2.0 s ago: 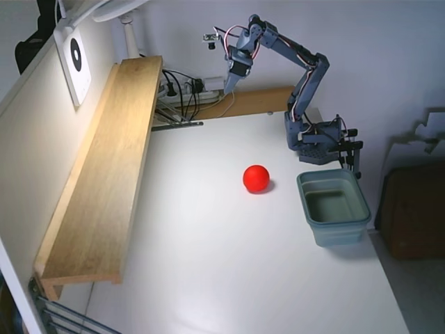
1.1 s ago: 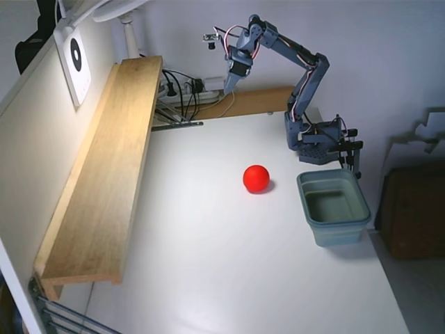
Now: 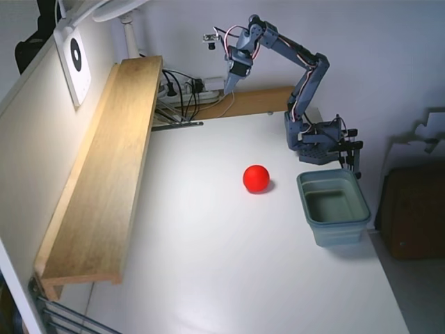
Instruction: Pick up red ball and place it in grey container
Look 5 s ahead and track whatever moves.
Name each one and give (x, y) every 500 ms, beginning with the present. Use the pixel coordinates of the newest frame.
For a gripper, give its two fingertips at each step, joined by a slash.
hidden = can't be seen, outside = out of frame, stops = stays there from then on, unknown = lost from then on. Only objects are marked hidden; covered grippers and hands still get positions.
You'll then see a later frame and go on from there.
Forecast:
gripper: (225, 95)/(225, 95) (227, 101)/(233, 114) (234, 110)/(249, 122) (236, 112)/(252, 124) (236, 112)/(252, 124) (235, 112)/(252, 124) (235, 112)/(252, 123) (244, 135)/(261, 147) (247, 153)/(263, 166) (247, 162)/(263, 176) (248, 163)/(264, 177)

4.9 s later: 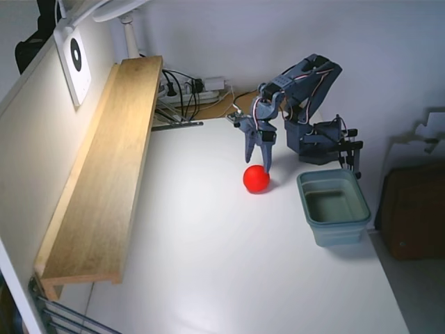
red ball: (256, 179) (256, 179) (256, 179) (256, 179) (254, 178) (253, 177) (250, 162) (247, 141) (255, 130) (280, 136) (320, 138)
gripper: (248, 163)/(264, 177) (249, 166)/(266, 180) (249, 172)/(268, 186) (245, 175)/(263, 189) (245, 177)/(258, 187) (244, 177)/(257, 186) (242, 164)/(254, 173) (237, 139)/(250, 147) (236, 128)/(249, 135) (265, 139)/(286, 143) (308, 143)/(333, 143)

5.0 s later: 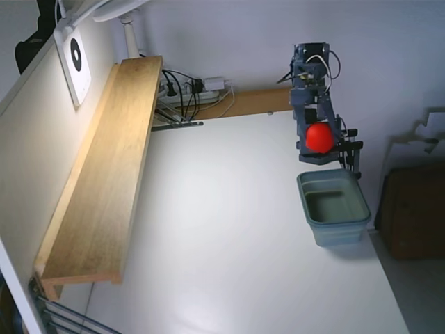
red ball: (320, 138) (323, 138) (323, 151) (324, 162) (330, 185) (327, 213) (330, 219) stops
gripper: (308, 143)/(333, 143) (310, 144)/(336, 143) (312, 156)/(337, 156) (313, 167)/(339, 167) (313, 172)/(350, 171) (313, 171)/(352, 170) (313, 171)/(352, 170) (298, 170)/(333, 171) (261, 156)/(286, 161) (230, 135)/(241, 140) (220, 114)/(223, 117)

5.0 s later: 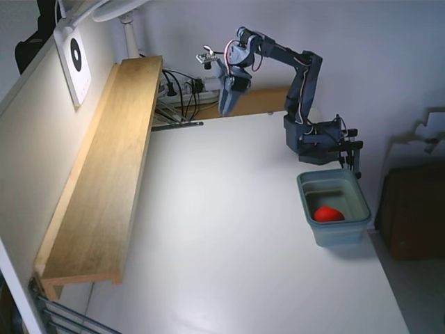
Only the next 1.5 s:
gripper: (220, 114)/(223, 117) (222, 100)/(222, 101) (225, 95)/(225, 95) (225, 95)/(225, 95)

